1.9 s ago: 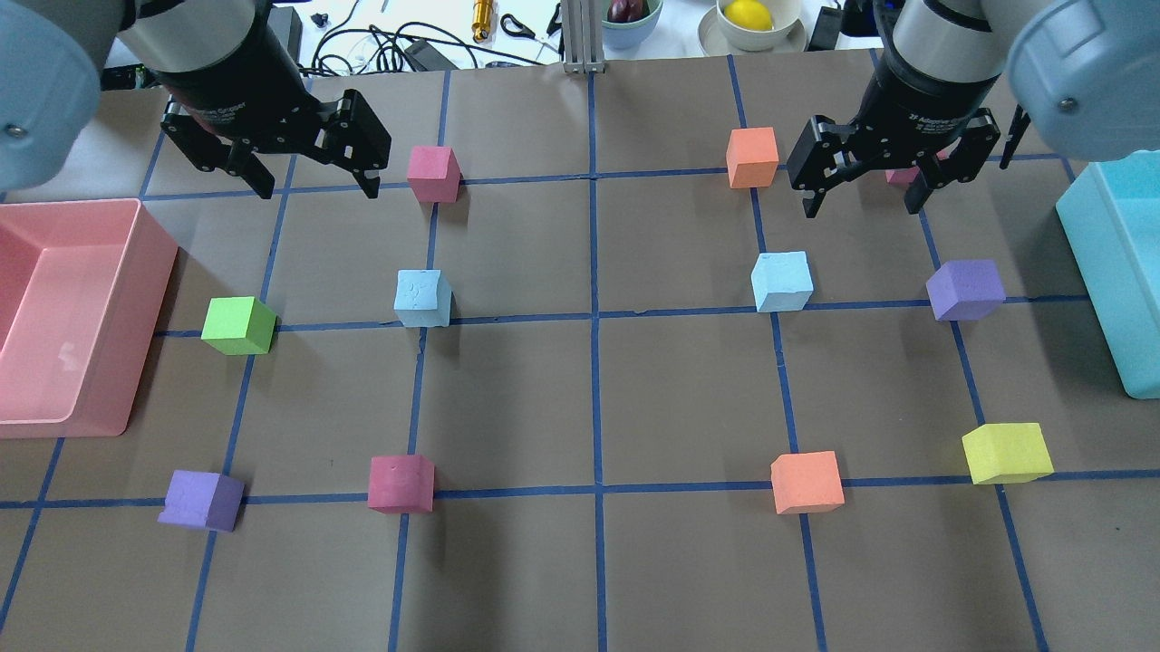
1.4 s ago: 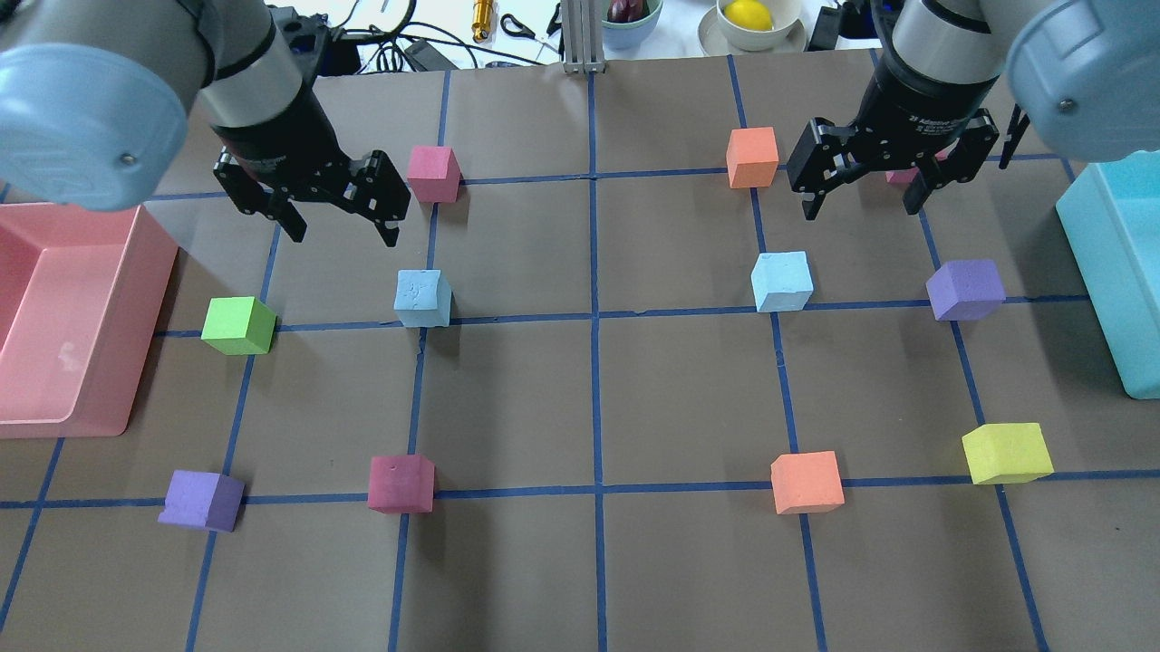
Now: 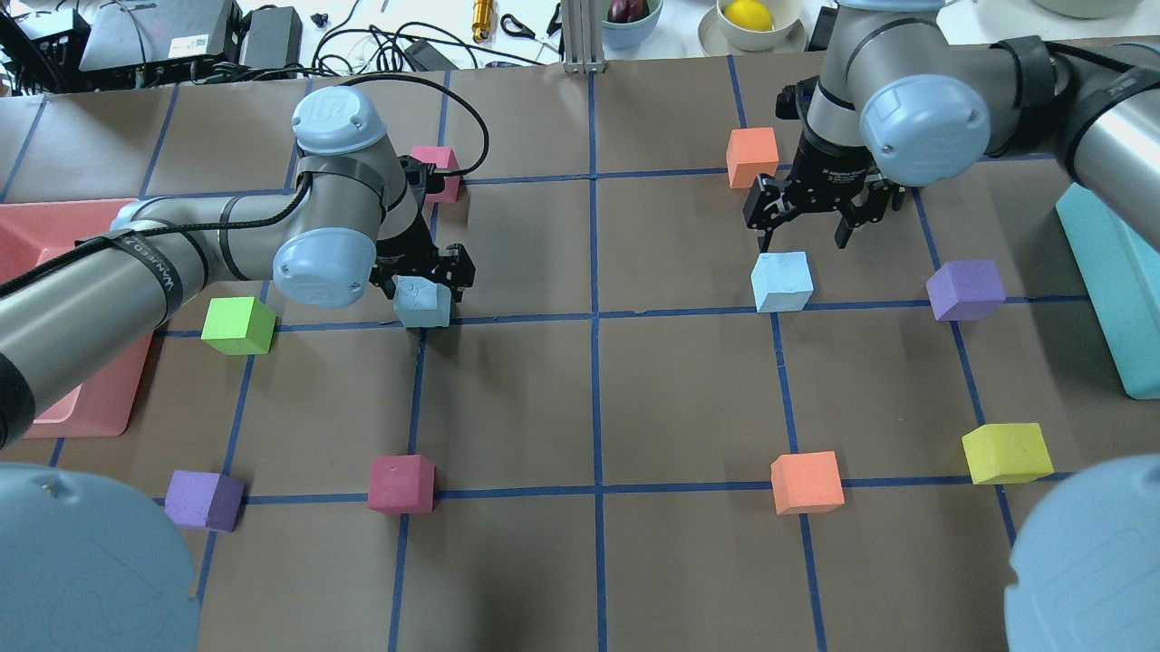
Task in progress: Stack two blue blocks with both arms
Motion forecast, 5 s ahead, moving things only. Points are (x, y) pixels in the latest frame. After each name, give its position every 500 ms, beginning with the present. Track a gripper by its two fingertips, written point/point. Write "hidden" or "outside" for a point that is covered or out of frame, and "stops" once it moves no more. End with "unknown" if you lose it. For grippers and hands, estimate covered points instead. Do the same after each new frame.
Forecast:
light blue block: (422, 297) (422, 297) (422, 297) (424, 298) (426, 298) (428, 297) (425, 289) (423, 284) (419, 278) stops
light blue block: (781, 281) (781, 281) (781, 281) (779, 280) (777, 278) (745, 303) (657, 370) (614, 407) (602, 423) (601, 432) (602, 435)
robot's left gripper: (396, 295)/(457, 297) (393, 298)/(454, 301) (395, 299)/(453, 302) (397, 300)/(452, 302) (401, 300)/(450, 302) (411, 297)/(443, 299) (409, 288)/(439, 290) (405, 283)/(436, 284) (403, 277)/(435, 278) stops
robot's right gripper: (766, 245)/(837, 242) (758, 249)/(824, 247) (755, 278)/(820, 276) (758, 287)/(817, 286) (769, 281)/(808, 280) (731, 302)/(773, 305) (635, 379)/(676, 382) (589, 419)/(628, 420) (583, 438)/(622, 439) (582, 446)/(621, 449) (584, 450)/(623, 452)

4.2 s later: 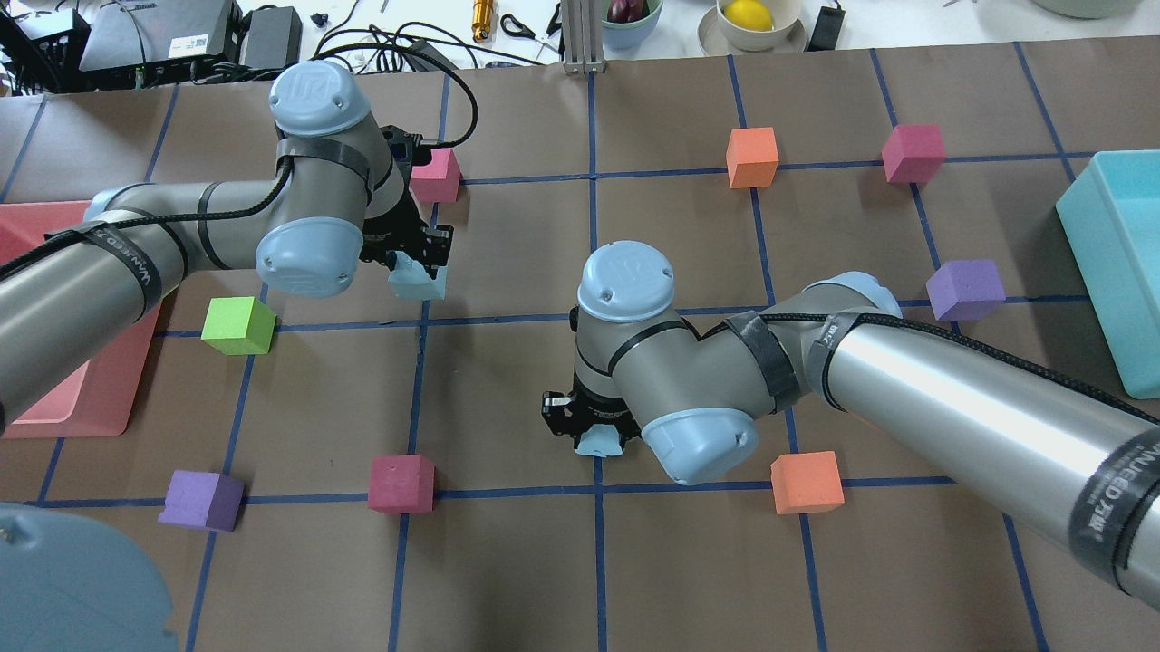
light blue block: (417, 275) (415, 272) (415, 272) (420, 271) (437, 278) (516, 325) (575, 368) (585, 390) (595, 411) (600, 422) (600, 423)
robot's left gripper: (401, 273)/(433, 274) (399, 269)/(431, 271) (399, 268)/(431, 270) (397, 266)/(429, 267) (416, 271)/(449, 272) (493, 316)/(528, 316) (566, 374)/(603, 373) (570, 411)/(607, 410) (578, 417)/(615, 415) stops
robot's right gripper: (581, 443)/(619, 445) (584, 449)/(623, 451) (583, 450)/(623, 452) (571, 432)/(641, 438) (604, 340)/(676, 350) (698, 249)/(775, 258) (762, 199)/(847, 207) (776, 197)/(865, 202) (795, 197)/(883, 192) (816, 214)/(905, 202) (814, 214)/(904, 203)

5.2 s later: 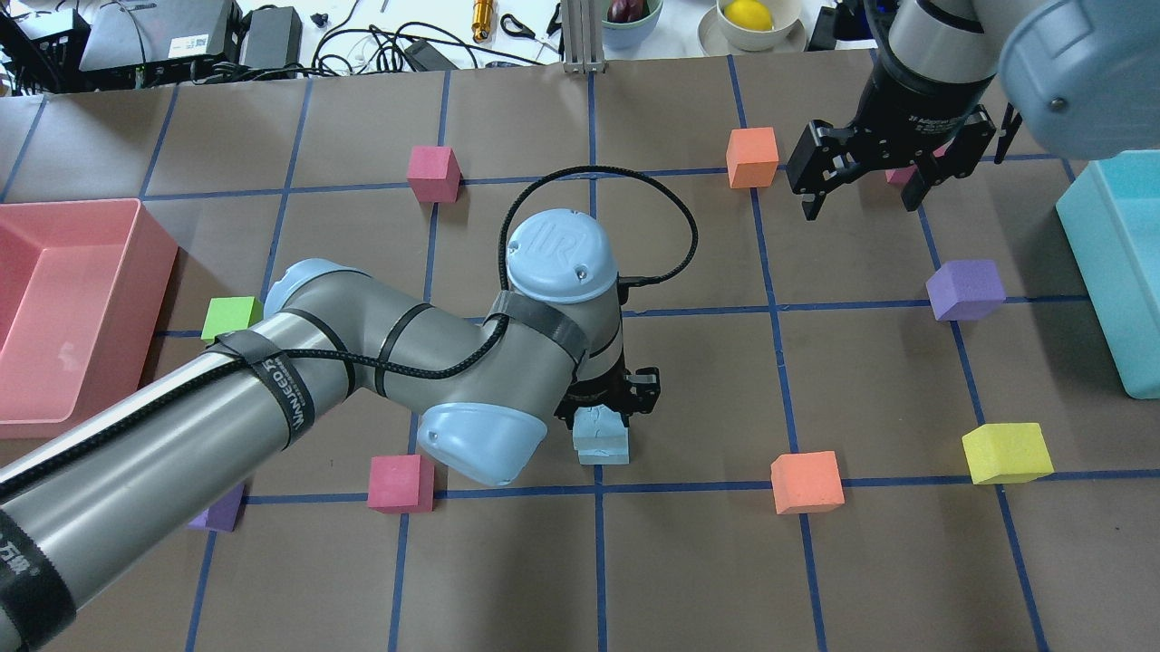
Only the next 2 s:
robot's left gripper: (575, 423)/(624, 420) (563, 400)/(639, 395) (439, 304)/(521, 304) (283, 225)/(373, 227) (247, 190)/(343, 187)

